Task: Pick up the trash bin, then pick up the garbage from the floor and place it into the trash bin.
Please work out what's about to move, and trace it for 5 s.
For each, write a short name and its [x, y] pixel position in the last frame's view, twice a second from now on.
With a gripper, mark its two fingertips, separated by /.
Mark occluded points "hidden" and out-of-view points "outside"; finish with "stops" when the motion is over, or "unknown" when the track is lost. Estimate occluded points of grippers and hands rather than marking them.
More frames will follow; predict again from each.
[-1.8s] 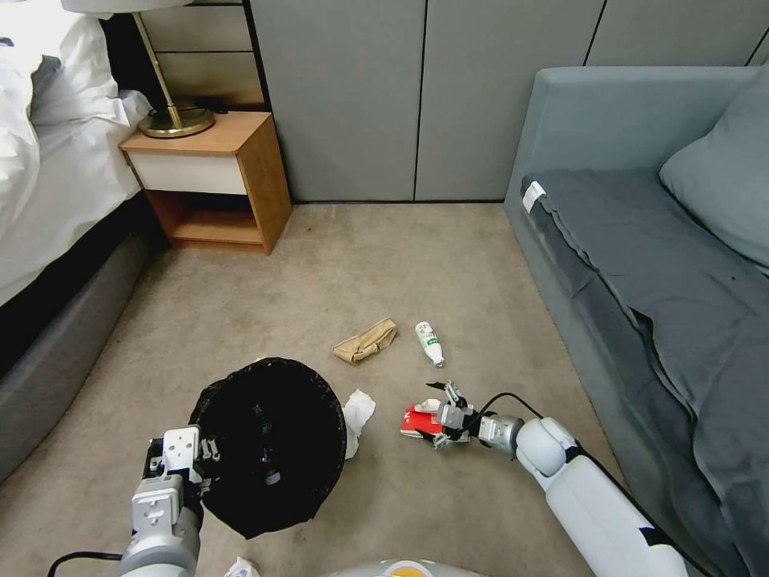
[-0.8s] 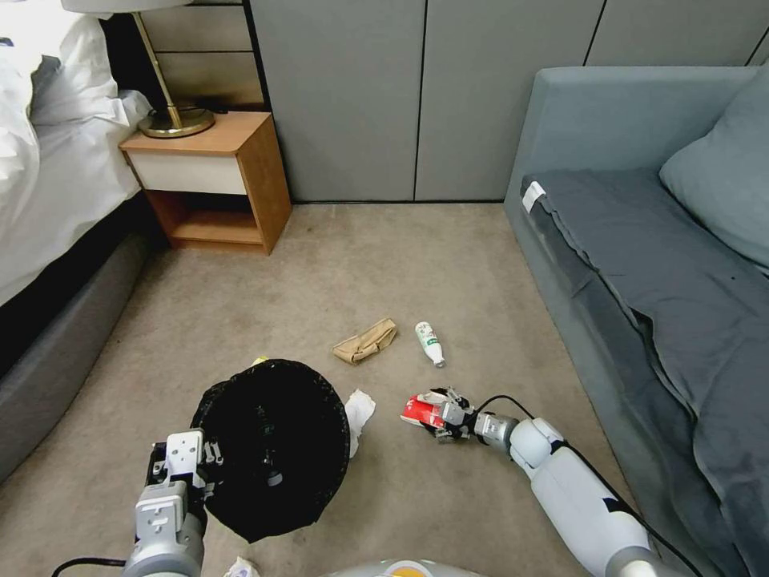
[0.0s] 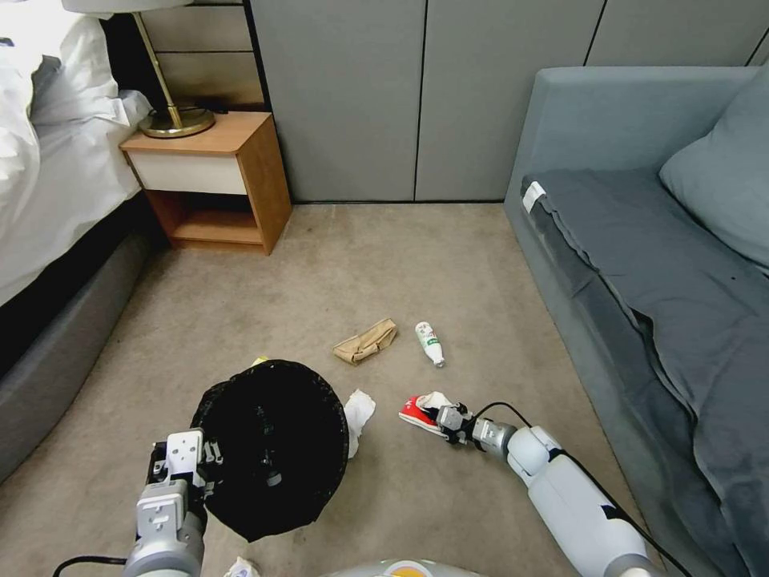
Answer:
black-lined trash bin: [270, 450] [273, 448] [276, 447] [281, 446] [287, 445] [291, 445] [291, 446] [292, 448] [289, 447] [277, 436] [271, 432]
red and white paper bag: [430, 416] [422, 367] [414, 318] [367, 362] [310, 430] [308, 441] [298, 451] [289, 462] [279, 468] [268, 457] [262, 453]
robot's left gripper: [204, 423]/[204, 423] [208, 423]/[208, 423] [212, 421]/[212, 421] [221, 421]/[221, 421] [226, 418]/[227, 418] [230, 418]/[231, 418] [236, 420]/[236, 420] [238, 421]/[238, 420] [226, 425]/[227, 425] [206, 412]/[207, 412] [205, 409]/[206, 409]
robot's right gripper: [423, 412]/[423, 412] [427, 404]/[427, 404] [417, 309]/[417, 310] [354, 321]/[354, 321] [312, 421]/[312, 421] [308, 434]/[307, 436] [307, 408]/[290, 449] [321, 366]/[291, 432] [414, 269]/[360, 317] [484, 326]/[427, 348] [482, 340]/[427, 360]

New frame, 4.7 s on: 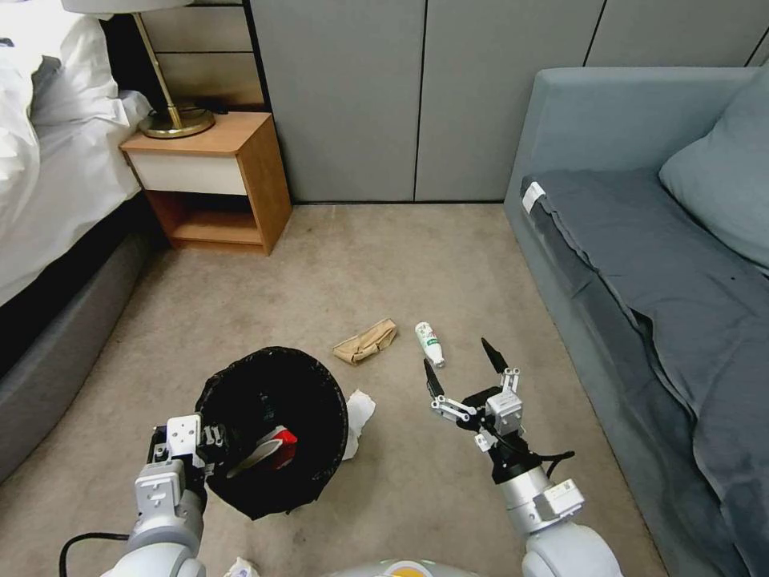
black-lined trash bin: [272, 432] [270, 432] [266, 430] [265, 430] [264, 430] [265, 431] [264, 434] [265, 441] [262, 444] stops
red and white paper bag: [263, 453] [261, 453] [259, 451] [259, 451] [258, 451] [258, 451] [258, 456] [258, 461] [255, 463] stops
white bottle with green label: [429, 344] [429, 348] [432, 370] [434, 385] stops
white tissue: [341, 428] [341, 435] [339, 467] [337, 487] [336, 495] stops
brown paper bag: [367, 341] [366, 346] [363, 368] [364, 382] stops
robot's left gripper: [207, 410]/[207, 409] [204, 409]/[205, 409] [199, 408]/[199, 408] [198, 410]/[199, 410] [198, 408]/[199, 408] [199, 409]/[200, 409] [202, 412]/[202, 412] [201, 417]/[201, 417] [197, 421]/[198, 421] [187, 427]/[188, 427] [190, 425]/[191, 425]
robot's right gripper: [483, 339]/[427, 359] [481, 336]/[426, 357] [479, 332]/[424, 354] [474, 331]/[419, 355] [473, 322]/[418, 347] [470, 319]/[416, 343] [464, 307]/[421, 316] [448, 317]/[412, 326] [451, 336]/[419, 347] [451, 353]/[420, 365] [447, 365]/[415, 378]

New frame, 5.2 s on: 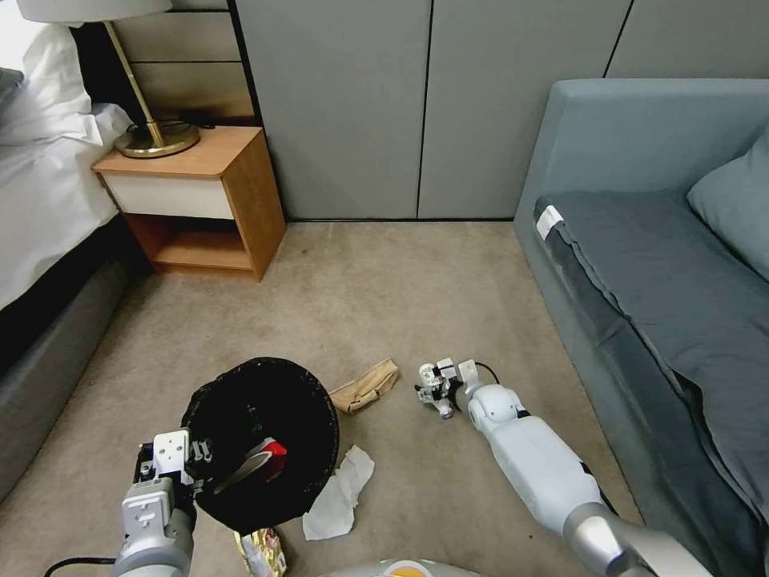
black-lined trash bin: [260, 445] [264, 445] [269, 443] [278, 444] [288, 445] [295, 443] [296, 444] [296, 446] [290, 449] [283, 445] [283, 443]
red and white paper bag: [254, 464] [257, 464] [261, 463] [269, 464] [278, 465] [283, 463] [283, 464] [282, 465] [277, 467] [270, 464] [271, 461]
white bottle with green label: [435, 391] [442, 387] [444, 372] [396, 372] [328, 396] [308, 444] [303, 445] [292, 480] [290, 481] [284, 478] [286, 475]
robot's left gripper: [193, 424]/[194, 423] [198, 423]/[198, 422] [203, 422]/[203, 422] [217, 421]/[218, 421] [225, 421]/[225, 420] [235, 417]/[236, 417] [234, 418]/[234, 418] [234, 422]/[234, 421] [228, 424]/[228, 424] [220, 419]/[221, 419] [220, 418]/[221, 418]
robot's right gripper: [446, 375]/[416, 387] [448, 384]/[434, 389] [448, 374]/[437, 378] [406, 298]/[395, 305] [308, 397]/[301, 420] [294, 441]/[289, 462] [296, 415]/[280, 460] [305, 384]/[280, 454] [386, 243]/[331, 290] [469, 288]/[415, 315] [465, 316]/[414, 339]

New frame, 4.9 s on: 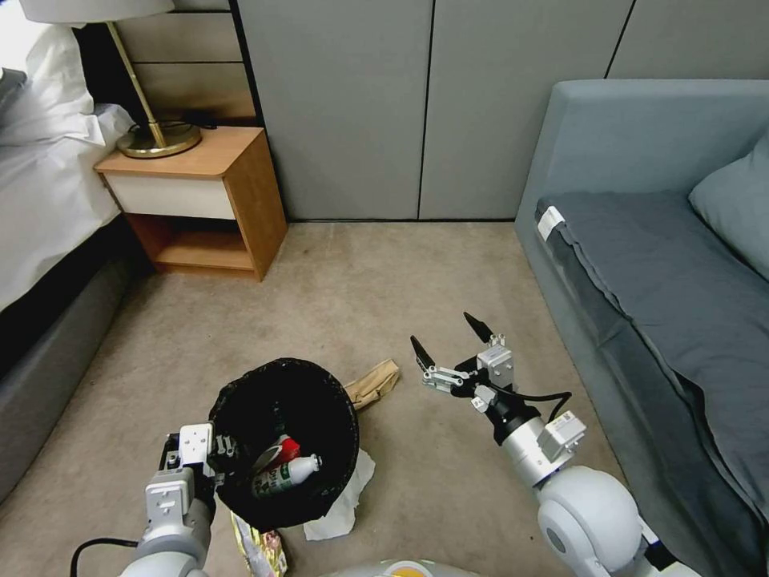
white tissue: [336, 495] [370, 492] [403, 490] [424, 488] [427, 489] [429, 489] [429, 489] [428, 489] [426, 487] [424, 483] [426, 398]
brown paper bag: [364, 387] [407, 392] [449, 396] [477, 399] [481, 400] stops
robot's right gripper: [465, 316]/[414, 339] [466, 318]/[415, 342] [465, 320]/[415, 344] [468, 325]/[418, 350] [460, 368]/[419, 397] [443, 429]/[410, 466] [454, 468]/[424, 504] [459, 469]/[431, 501] [446, 468]/[435, 480] [438, 473]/[438, 473] [440, 412]/[440, 412]

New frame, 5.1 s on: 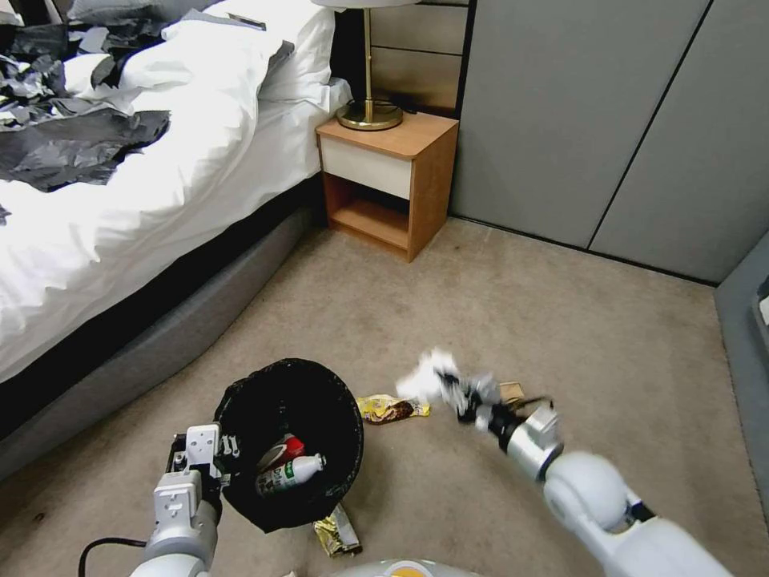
black-lined trash bin: [288, 444] [303, 451] [307, 452] [309, 451] [310, 451] [316, 454] [314, 454] [296, 446] stops
red and white paper bag: [276, 460] [288, 466] [292, 466] [294, 466] [296, 465] [302, 470] [299, 470] [282, 462] stops
white bottle with green label: [291, 474] [303, 481] [306, 482] [307, 481] [309, 481] [315, 484] [312, 484] [296, 478] stops
white tissue: [427, 377] [357, 325] [329, 396] [326, 439] [329, 475] [327, 480] [327, 478] [309, 469] stops
brown paper bag: [484, 400] [484, 400] [484, 400] [484, 400] [484, 400] [484, 400] [484, 400] [484, 400] [484, 400] [485, 403] [489, 420]
robot's left gripper: [225, 417]/[226, 417] [240, 421]/[240, 421] [246, 423]/[246, 422] [246, 422]/[246, 422] [249, 421]/[250, 421] [256, 425]/[257, 425] [252, 425]/[253, 425] [234, 418]/[234, 418] stops
robot's right gripper: [438, 381]/[437, 381] [391, 300]/[391, 300] [344, 383]/[344, 384] [344, 425]/[344, 425] [347, 425]/[334, 448] [358, 395]/[326, 448] [403, 308]/[356, 357] [530, 301]/[472, 325] [539, 330]/[484, 351] [546, 324]/[490, 340] [547, 322]/[491, 337]

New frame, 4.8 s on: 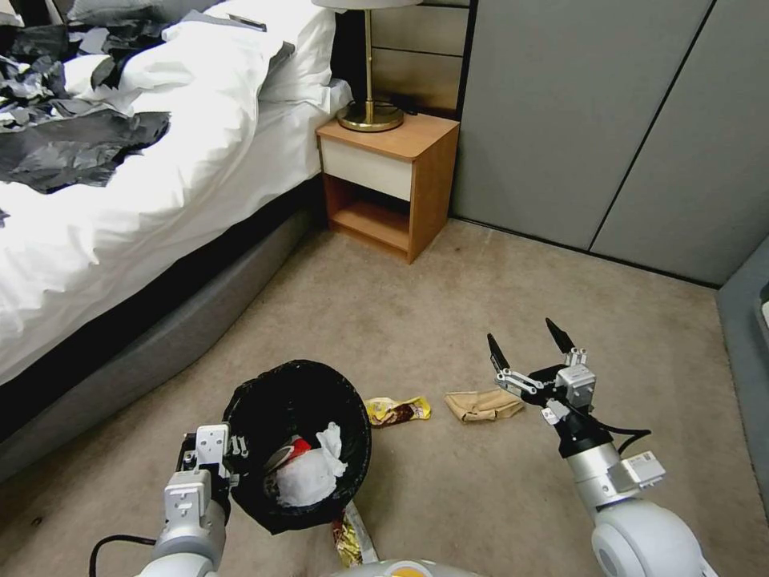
brown paper bag: [485, 404] [494, 444] [493, 442] [493, 442] [493, 442] [493, 442] [493, 446] [487, 448] [482, 449] [482, 451] [482, 386]
robot's right gripper: [547, 322]/[491, 337] [545, 322]/[489, 341] [554, 309]/[498, 333] [538, 332]/[506, 374] [518, 382]/[509, 429] [509, 398]/[505, 445] [509, 400]/[504, 445] [491, 408]/[486, 449] [466, 436]/[464, 452] [463, 448]/[463, 448] [464, 391]/[464, 391]

